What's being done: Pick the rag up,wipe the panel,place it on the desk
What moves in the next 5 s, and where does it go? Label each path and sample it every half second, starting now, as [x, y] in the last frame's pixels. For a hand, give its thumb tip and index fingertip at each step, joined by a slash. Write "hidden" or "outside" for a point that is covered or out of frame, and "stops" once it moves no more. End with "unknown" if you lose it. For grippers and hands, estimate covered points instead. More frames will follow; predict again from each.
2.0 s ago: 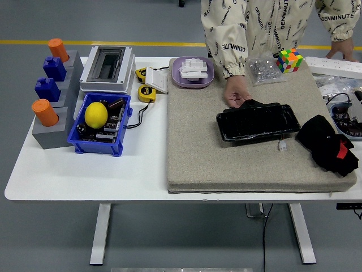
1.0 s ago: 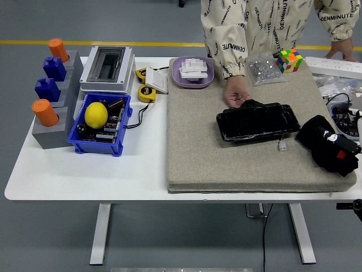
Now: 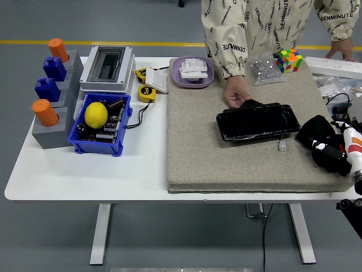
black rag with red tag: [328, 145] [326, 145] [326, 144] [326, 144] [325, 144] [325, 145] [327, 146] [329, 145] [330, 145] [332, 143] [333, 132]
white and black robot hand: [309, 139]/[331, 123] [305, 142]/[328, 129] [305, 141]/[327, 129] [305, 137]/[327, 128] [304, 138]/[325, 128] [305, 139]/[325, 129] [308, 140]/[327, 130] [309, 139]/[329, 129] [311, 140]/[330, 128] [313, 137]/[332, 125] [315, 128]/[333, 114]

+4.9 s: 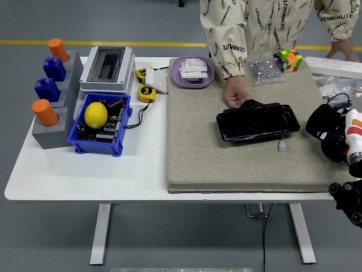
black rag with red tag: [334, 134] [329, 123] [310, 117] [303, 118] [307, 121] [309, 122] [301, 121] [283, 121] [254, 129] [230, 137] [230, 135]
white and black robot hand: [316, 130]/[334, 116] [311, 119]/[329, 106] [293, 115]/[310, 101] [285, 116]/[302, 102] [289, 118]/[305, 104] [292, 119]/[308, 105] [283, 119]/[299, 105] [265, 121]/[280, 106] [236, 133]/[248, 114] [214, 143]/[223, 122] [214, 142]/[222, 121]

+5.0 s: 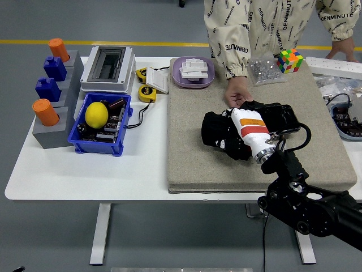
black rag with red tag: [230, 135] [245, 128] [263, 122] [281, 119] [298, 118] [309, 118] [310, 118] [302, 116] [281, 115] [252, 120] [237, 127]
white and black robot hand: [214, 142]/[222, 121] [230, 130]/[239, 111] [249, 124]/[260, 105] [267, 118]/[277, 102] [284, 117]/[294, 101] [295, 117]/[306, 101] [297, 117]/[307, 101] [288, 116]/[299, 99] [266, 116]/[275, 99] [239, 124]/[245, 105] [224, 133]/[228, 113]

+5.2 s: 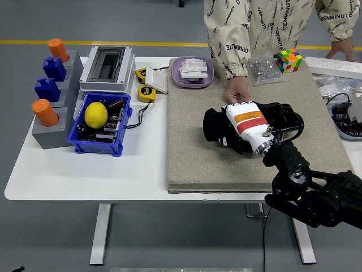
black rag with red tag: [231, 130] [228, 133] [234, 129] [245, 127] [265, 124] [287, 123] [304, 124] [314, 124] [310, 122] [301, 120] [284, 118]
white and black robot hand: [218, 137]/[221, 116] [215, 141]/[218, 120] [221, 136]/[225, 114] [232, 131]/[238, 111] [253, 127]/[258, 108] [273, 125]/[280, 107] [290, 125]/[297, 107] [301, 125]/[308, 107] [298, 124]/[305, 105] [289, 122]/[295, 103] [272, 120]/[278, 102]

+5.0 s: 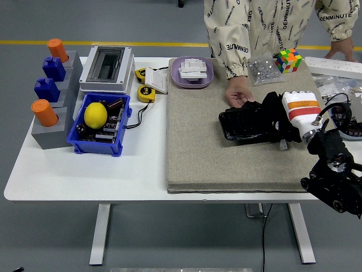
black rag with red tag: [284, 118] [261, 118] [242, 122] [228, 126] [227, 129] [240, 126] [254, 126] [270, 125] [289, 124] [307, 122] [315, 122]
white and black robot hand: [272, 120]/[278, 102] [249, 122]/[253, 104] [228, 129]/[231, 108] [215, 134]/[216, 113] [216, 137]/[216, 115] [228, 132]/[230, 111] [243, 131]/[245, 110] [258, 129]/[262, 109] [277, 127]/[281, 107] [295, 124]/[299, 106] [303, 125]/[307, 106]

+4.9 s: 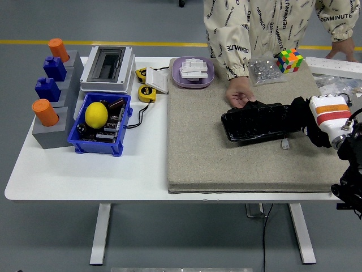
black rag with red tag: [313, 122] [320, 122] [327, 121] [329, 121] [334, 120] [339, 124] [337, 131] [337, 130] [333, 132] [328, 139] [327, 141]
white and black robot hand: [301, 125]/[305, 106] [309, 125]/[313, 105] [316, 123]/[321, 104] [318, 123]/[323, 104] [322, 121]/[331, 101] [324, 120]/[342, 103] [320, 125]/[343, 109] [320, 124]/[343, 108] [317, 126]/[340, 111] [312, 132]/[335, 118] [310, 134]/[333, 120]

